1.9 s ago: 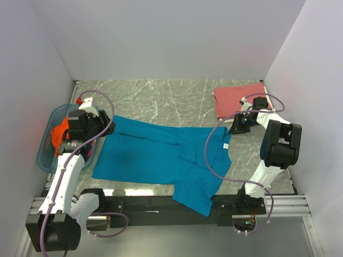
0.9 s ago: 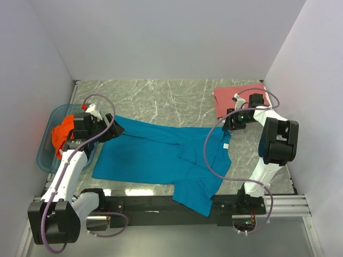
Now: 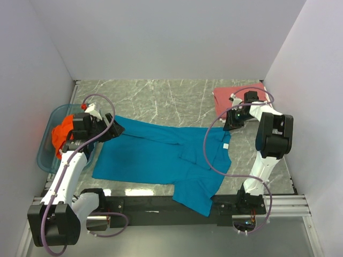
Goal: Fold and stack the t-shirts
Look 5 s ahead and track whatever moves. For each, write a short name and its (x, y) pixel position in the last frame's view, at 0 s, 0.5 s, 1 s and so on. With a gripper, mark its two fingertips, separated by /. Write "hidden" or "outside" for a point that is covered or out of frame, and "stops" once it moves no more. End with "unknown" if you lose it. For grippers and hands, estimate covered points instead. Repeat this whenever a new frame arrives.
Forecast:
teal t-shirt: (168, 157) (169, 157) (170, 156) (175, 154) (182, 151) (187, 146) (192, 141) stops
robot's left gripper: (112, 133)/(124, 129) (112, 133)/(124, 129) (112, 133)/(124, 129) (112, 133)/(124, 129) (112, 133)/(124, 129) (112, 133)/(124, 129) (112, 133)/(124, 129) (114, 133)/(124, 129) (130, 150)/(140, 144) (129, 177)/(136, 167) (127, 174)/(132, 167)
robot's right gripper: (224, 130)/(226, 130) (224, 130)/(224, 130) (227, 128)/(227, 128) (232, 121)/(232, 121) (235, 113)/(235, 113) (238, 100)/(238, 100) (239, 95)/(239, 95) (232, 96)/(239, 93) (211, 149)/(213, 141) (215, 167)/(215, 157) (218, 169)/(218, 159)

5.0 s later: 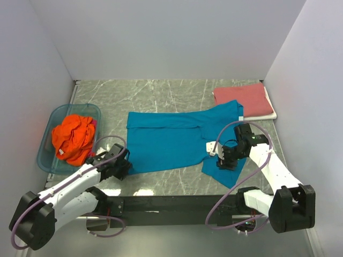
robot's left gripper: (127, 173)/(131, 167) (128, 165)/(128, 165) (129, 162)/(129, 162) (129, 163)/(129, 163) (129, 163)/(129, 163) (129, 162)/(129, 162) (129, 161)/(129, 161) (130, 160)/(130, 160) (130, 160)/(130, 160) (129, 159)/(129, 159) (129, 155)/(129, 155)
robot's right gripper: (219, 169)/(218, 159) (225, 181)/(222, 171) (228, 182)/(224, 174) (227, 184)/(223, 180) (216, 173)/(216, 173) (205, 155)/(205, 150) (209, 161)/(208, 156) (211, 167)/(210, 162) (211, 162)/(211, 162) (230, 158)/(230, 158) (242, 159)/(242, 159)

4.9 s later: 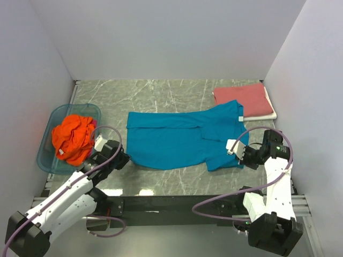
teal t-shirt: (191, 138) (193, 137) (193, 134) (193, 132) stops
robot's left gripper: (130, 156)/(130, 156) (128, 148)/(128, 148) (127, 142)/(127, 142) (126, 136)/(126, 136) (128, 132)/(128, 132) (129, 130)/(129, 130) (130, 129)/(130, 129) (129, 130)/(129, 130) (129, 129)/(129, 129) (127, 126)/(136, 121) (116, 127)/(129, 120)
robot's right gripper: (241, 161)/(241, 161) (245, 154)/(245, 154) (246, 147)/(246, 147) (246, 142)/(246, 142) (246, 138)/(246, 138) (246, 134)/(246, 134) (244, 129)/(244, 129) (244, 126)/(244, 126) (243, 123)/(243, 123) (242, 119)/(242, 119) (242, 120)/(242, 120)

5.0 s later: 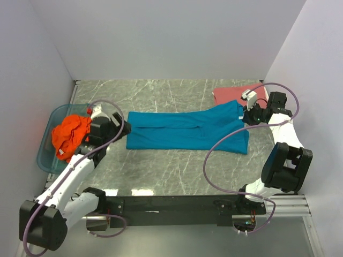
robot's left gripper: (116, 132)/(130, 125) (119, 144)/(131, 137) (124, 143)/(133, 138) (130, 129)/(134, 128) (129, 129)/(133, 127) (132, 130)/(132, 130) (129, 129)/(129, 129) (127, 143)/(127, 143) (127, 146)/(127, 146) (126, 149)/(126, 149) (126, 145)/(126, 145)

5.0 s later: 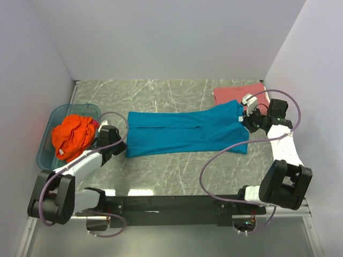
robot's left gripper: (126, 145)/(126, 145) (126, 140)/(126, 140) (125, 140)/(125, 140) (126, 140)/(126, 140) (123, 138)/(130, 134) (113, 128)/(123, 123) (112, 133)/(123, 128) (113, 134)/(124, 129) (114, 134)/(124, 129) (114, 134)/(125, 129) (118, 138)/(128, 133)
robot's right gripper: (242, 123)/(242, 123) (242, 121)/(242, 121) (243, 121)/(243, 121) (244, 120)/(244, 120) (240, 119)/(240, 119) (231, 114)/(231, 114) (224, 110)/(224, 110) (219, 111)/(219, 111) (217, 111)/(217, 111) (217, 111)/(221, 106) (212, 117)/(216, 110)

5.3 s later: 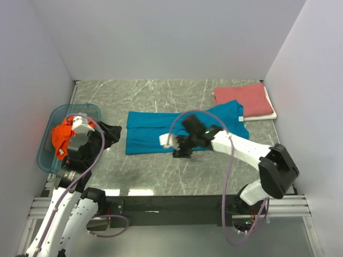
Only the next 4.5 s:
teal t-shirt: (190, 130) (190, 130) (190, 130) (188, 133) (181, 150) (180, 151) (180, 151) (180, 151) (180, 151) (177, 150)
robot's left gripper: (108, 132)/(120, 127) (91, 132)/(104, 125) (91, 134)/(104, 127) (92, 134)/(104, 128) (96, 132)/(109, 126) (118, 121)/(130, 117) (171, 105)/(179, 106) (195, 120)/(201, 121) (201, 123)/(205, 124) (202, 122)/(202, 122)
robot's right gripper: (176, 157)/(175, 148) (151, 157)/(150, 148) (148, 152)/(148, 150) (149, 157)/(149, 157) (145, 183)/(145, 183) (158, 161)/(156, 149) (217, 135)/(223, 127) (223, 135)/(229, 129) stops

